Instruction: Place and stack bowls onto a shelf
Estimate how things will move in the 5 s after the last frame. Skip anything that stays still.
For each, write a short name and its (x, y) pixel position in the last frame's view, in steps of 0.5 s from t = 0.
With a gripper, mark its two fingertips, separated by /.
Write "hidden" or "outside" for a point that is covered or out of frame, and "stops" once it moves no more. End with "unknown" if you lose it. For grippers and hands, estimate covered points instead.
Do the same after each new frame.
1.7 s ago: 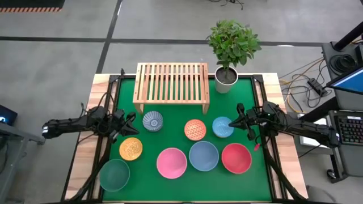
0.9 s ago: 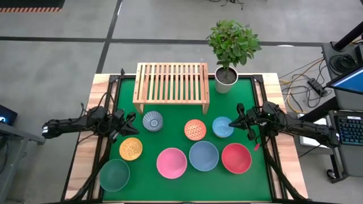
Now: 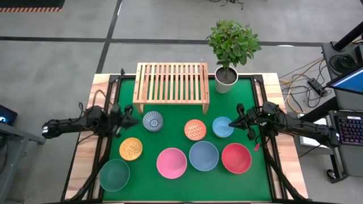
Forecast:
robot's left gripper: (141, 120)/(141, 120) (132, 92)/(132, 92) (131, 92)/(131, 92) (140, 96)/(140, 96) (140, 128)/(140, 128) (125, 171)/(125, 171) (127, 183)/(132, 185) (126, 186)/(135, 189) (123, 181)/(130, 184) (123, 177)/(129, 180) (127, 181)/(127, 181)
robot's right gripper: (228, 126)/(228, 126) (228, 125)/(228, 125) (229, 115)/(229, 115) (225, 108)/(225, 108) (223, 105)/(223, 105) (225, 102)/(225, 102) (225, 101)/(225, 101) (224, 103)/(224, 103) (224, 105)/(224, 105) stops

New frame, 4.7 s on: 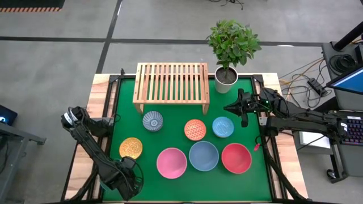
dark green bowl: (115, 175) (117, 178) (135, 145) (161, 93) (154, 80) (150, 76) stops
robot's left gripper: (125, 178)/(128, 180) (125, 184)/(125, 184) (155, 167)/(155, 167) (163, 105)/(163, 105) (155, 84)/(155, 84) (154, 87)/(155, 88) (153, 84)/(154, 88) (165, 99)/(166, 105) (153, 150)/(151, 156) (152, 148)/(150, 153) (152, 147)/(151, 153)
robot's right gripper: (223, 108)/(223, 108) (223, 108)/(223, 108) (223, 109)/(223, 109) (223, 109)/(223, 109) (223, 111)/(223, 111) (223, 111)/(223, 111) (223, 111)/(223, 111) (222, 117)/(222, 117) (220, 122)/(220, 122) (211, 123)/(211, 123) (202, 122)/(202, 122)

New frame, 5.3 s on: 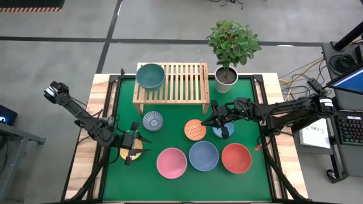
robot's left gripper: (153, 144)/(152, 150) (153, 135)/(153, 140) (152, 129)/(152, 135) (146, 123)/(147, 128) stops
robot's right gripper: (201, 124)/(201, 124) (200, 131)/(200, 131) (199, 129)/(199, 129) (195, 129)/(195, 129) (199, 134)/(199, 134) (194, 135)/(194, 135) (187, 145)/(187, 143) (187, 142)/(187, 139) (189, 139)/(189, 139) stops

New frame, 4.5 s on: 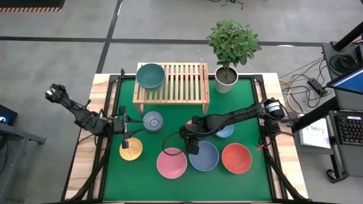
orange patterned bowl: (195, 130) (195, 130) (189, 129) (188, 116) (189, 94) (189, 76) (186, 77) stops
robot's right gripper: (188, 142)/(189, 135) (188, 141)/(189, 136) (186, 138)/(187, 138) (177, 139)/(177, 139) (183, 94)/(183, 93) (185, 87)/(186, 86) (182, 87)/(183, 83) (180, 88)/(181, 83) (186, 96)/(186, 96) (185, 93)/(185, 93) (190, 121)/(190, 121)

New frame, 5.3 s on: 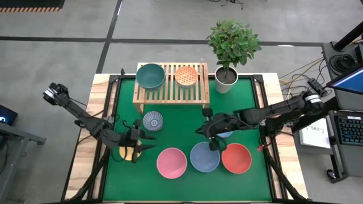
pink bowl: (172, 163) (172, 163) (172, 163) (172, 163) (172, 163) (170, 163) (165, 155) (165, 123) (157, 81) (149, 68) (150, 72)
robot's left gripper: (156, 140)/(156, 146) (159, 159)/(159, 164) (166, 167)/(166, 175) (165, 169)/(166, 177) (166, 170)/(166, 181) (167, 174)/(167, 178) (163, 177)/(163, 177) (169, 142)/(169, 142) (159, 95)/(159, 95) (153, 79)/(153, 79) (153, 79)/(153, 80)
robot's right gripper: (194, 132)/(194, 132) (201, 132)/(201, 132) (214, 129)/(214, 129) stops

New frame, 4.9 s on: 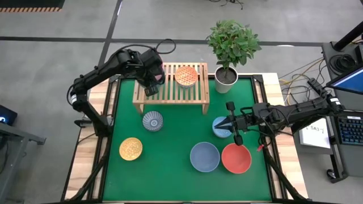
robot's left gripper: (153, 79)/(153, 80) (150, 79)/(151, 83) (153, 80)/(155, 85) (156, 82)/(158, 86) (154, 80)/(156, 85) (157, 77)/(160, 81) (157, 76)/(161, 79) (159, 77)/(162, 80) (159, 78)/(162, 82) (164, 110)/(165, 115) (159, 125)/(161, 133)

